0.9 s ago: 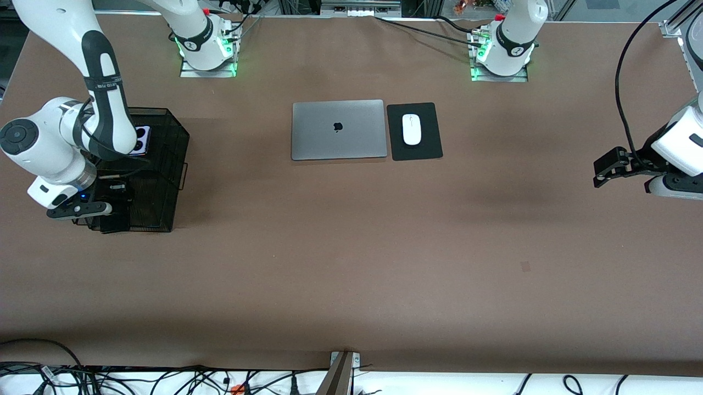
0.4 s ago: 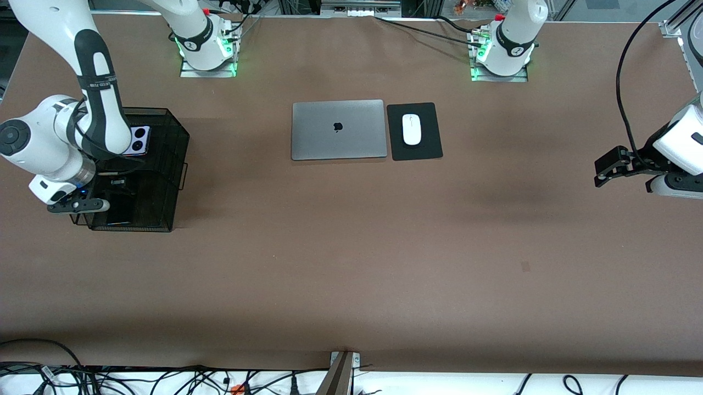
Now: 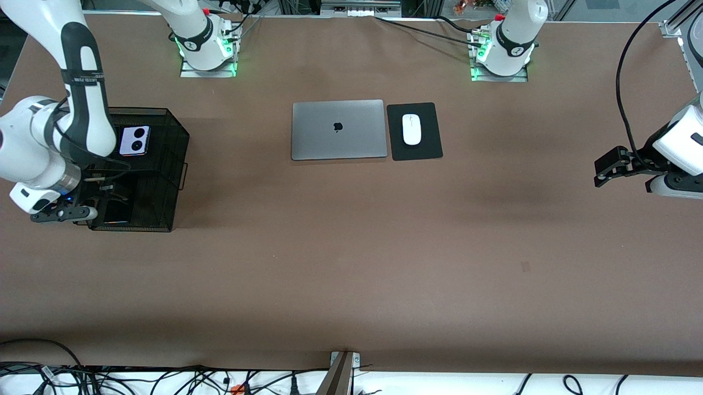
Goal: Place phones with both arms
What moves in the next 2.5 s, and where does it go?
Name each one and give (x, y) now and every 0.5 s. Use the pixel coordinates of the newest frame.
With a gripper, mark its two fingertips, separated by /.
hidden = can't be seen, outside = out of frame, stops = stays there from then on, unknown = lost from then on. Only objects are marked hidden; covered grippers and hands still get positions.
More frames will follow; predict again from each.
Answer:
robot's right gripper: (94, 204)/(126, 201) (79, 202)/(114, 198) (63, 187)/(103, 183) (57, 171)/(100, 167) (58, 151)/(98, 151) (65, 145)/(106, 146)

